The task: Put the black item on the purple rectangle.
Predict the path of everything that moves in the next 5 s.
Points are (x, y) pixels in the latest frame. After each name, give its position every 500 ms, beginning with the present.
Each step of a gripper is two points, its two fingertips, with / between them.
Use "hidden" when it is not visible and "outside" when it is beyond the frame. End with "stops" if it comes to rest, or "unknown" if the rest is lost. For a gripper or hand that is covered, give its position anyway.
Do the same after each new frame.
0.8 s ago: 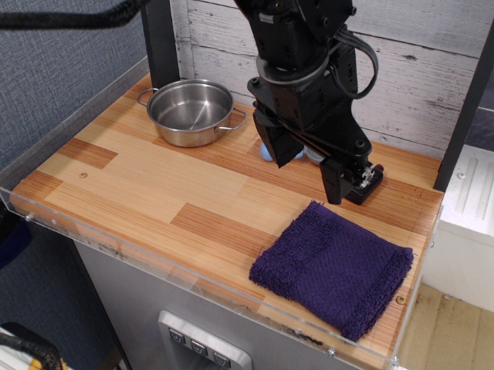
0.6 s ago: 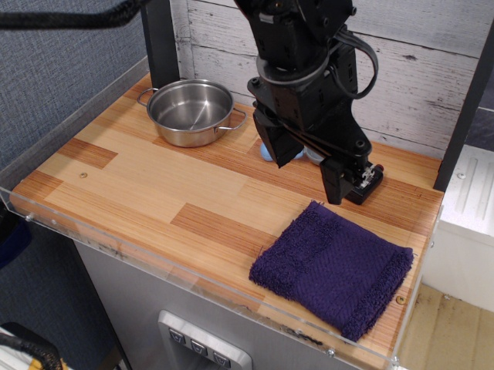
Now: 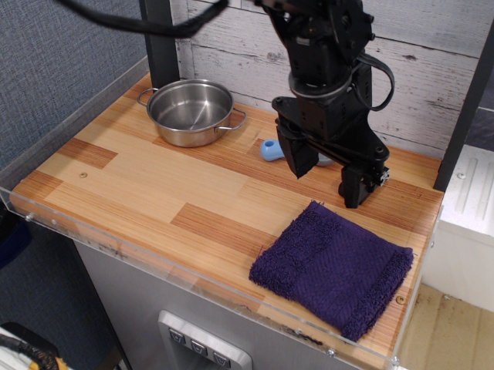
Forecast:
small black bottle with red cap: (361, 183) (362, 183) (368, 183) (373, 182) (373, 169) (371, 154) (365, 154) (350, 183) (336, 221) (326, 251) (331, 266)
black robot gripper: (299, 177)/(352, 207) (321, 171)/(372, 196) (333, 178)/(377, 200) (344, 186)/(383, 205) (346, 176)/(383, 193) (345, 162)/(381, 178) (338, 163)/(375, 181) (322, 192)/(360, 214) (307, 228)/(344, 254) (298, 257)/(333, 284) (304, 271)/(337, 299)

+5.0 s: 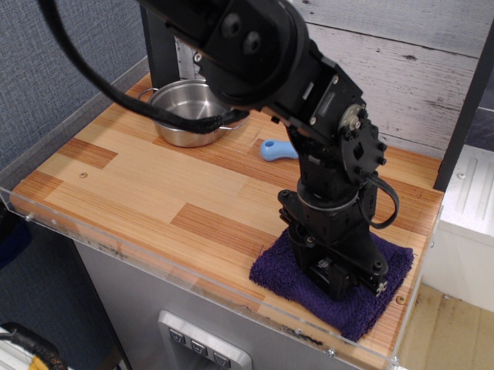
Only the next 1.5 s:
purple folded towel: (333, 269) (326, 266) (321, 265) (320, 265)
black robot gripper: (304, 271)/(337, 299) (295, 263)/(344, 300) (293, 249)/(347, 287) (305, 203)/(365, 238)

